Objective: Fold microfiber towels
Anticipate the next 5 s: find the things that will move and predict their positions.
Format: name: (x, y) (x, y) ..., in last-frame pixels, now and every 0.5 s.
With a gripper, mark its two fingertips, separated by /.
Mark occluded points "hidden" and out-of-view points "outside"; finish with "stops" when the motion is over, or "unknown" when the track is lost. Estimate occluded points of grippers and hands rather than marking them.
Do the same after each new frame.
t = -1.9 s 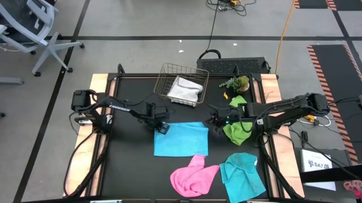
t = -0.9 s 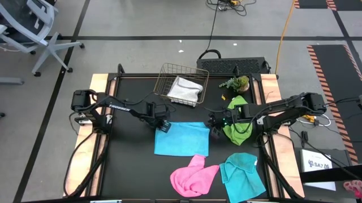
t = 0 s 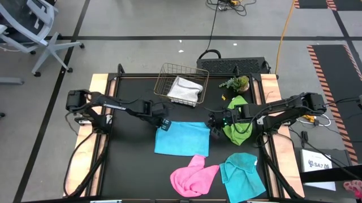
left gripper: (161, 126)/(162, 124) (161, 123)/(162, 122) (161, 123)/(162, 121) (159, 124)/(163, 120) (157, 127)/(163, 120) (154, 138)/(160, 131) (152, 148)/(160, 140) (154, 156)/(162, 147) (156, 158)/(163, 149) (156, 155)/(162, 146) (157, 154)/(163, 145)
right gripper: (206, 125)/(206, 123) (205, 125)/(205, 123) (206, 129)/(206, 127) (208, 132)/(207, 128) (208, 136)/(207, 130) (201, 141)/(198, 136) (195, 135)/(193, 131) (193, 127)/(191, 123) stops

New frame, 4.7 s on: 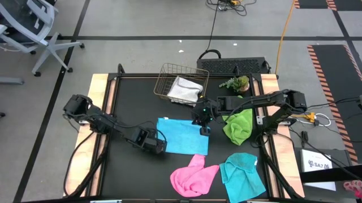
left gripper: (156, 153)/(162, 145) (157, 154)/(163, 145) (158, 154)/(163, 145) (158, 154)/(164, 145) (161, 153)/(166, 146) (165, 151)/(167, 148) (169, 152)/(171, 149) (173, 153)/(174, 151) (175, 155)/(176, 152) stops
right gripper: (193, 125)/(192, 121) (193, 125)/(192, 121) (193, 125)/(192, 121) (194, 125)/(192, 121) (194, 125)/(193, 121) (192, 124)/(191, 121) (191, 123)/(190, 120) (187, 121)/(186, 119) (178, 119)/(176, 114) (173, 122)/(170, 116) (170, 122)/(168, 116)

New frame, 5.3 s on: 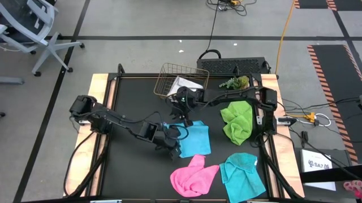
left gripper: (178, 152)/(179, 149) (183, 149)/(184, 147) (182, 150)/(184, 148) (182, 152)/(184, 149) (182, 153)/(184, 151) (182, 153)/(184, 151) (182, 153)/(184, 151) (182, 153)/(184, 151) (182, 153)/(184, 151) (183, 153)/(185, 151) (187, 150)/(188, 148)
right gripper: (173, 120)/(170, 114) (178, 120)/(176, 115) (182, 124)/(180, 119) (186, 129)/(184, 123) (189, 134)/(186, 128) (188, 138)/(185, 131) (187, 142)/(184, 135) (186, 143)/(183, 136) (187, 141)/(185, 135) (189, 139)/(188, 136) (191, 137)/(190, 134)

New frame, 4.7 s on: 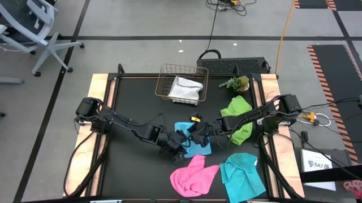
light blue microfiber towel: (192, 139) (193, 138) (198, 136) (200, 138) (202, 139) (205, 140) (207, 142) (207, 142) (208, 142) (208, 142) (199, 136)
left gripper: (184, 153)/(186, 151) (188, 148)/(190, 145) (197, 148)/(199, 145) (195, 149)/(197, 147) (195, 150)/(197, 148) (195, 151)/(197, 148) (195, 151)/(197, 148) (193, 150)/(196, 143) (192, 149)/(195, 140) (191, 148)/(193, 144) (184, 144)/(186, 142)
right gripper: (189, 139)/(188, 136) (192, 135)/(191, 133) (200, 133)/(199, 131) (203, 135)/(202, 133) (206, 137)/(204, 134) (208, 139)/(207, 136) (211, 140)/(209, 137) (211, 140)/(210, 137) (213, 137)/(211, 133) (215, 126)/(212, 120) (215, 122)/(212, 115)

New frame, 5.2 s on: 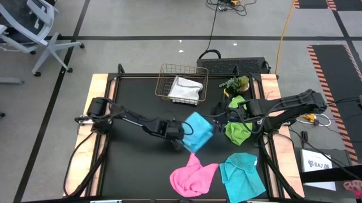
light blue microfiber towel: (194, 133) (190, 130) (187, 127) stops
left gripper: (180, 142)/(182, 139) (178, 146)/(182, 139) (176, 151)/(182, 139) (182, 156)/(187, 143) (180, 149)/(184, 137) (180, 148)/(184, 137) stops
right gripper: (214, 122)/(212, 115) (207, 128)/(204, 121) (200, 134)/(197, 127) (200, 131)/(198, 126) (200, 131)/(198, 126) (200, 131)/(198, 125) (200, 129)/(198, 123) (205, 126)/(202, 120) stops

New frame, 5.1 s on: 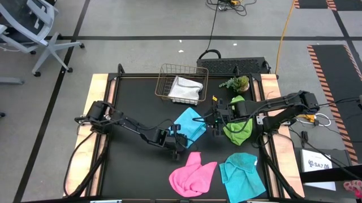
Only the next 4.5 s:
light blue microfiber towel: (187, 127) (187, 127) (188, 127) (188, 127) (187, 127) (188, 127) (188, 127) (189, 129) (190, 132) (191, 134)
left gripper: (182, 147)/(185, 139) (182, 147)/(185, 139) (183, 148)/(186, 139) (183, 148)/(186, 139) (181, 148)/(184, 139) (182, 147)/(185, 140) (183, 146)/(185, 141) (184, 145)/(186, 143) (186, 147)/(188, 144) (187, 148)/(189, 145)

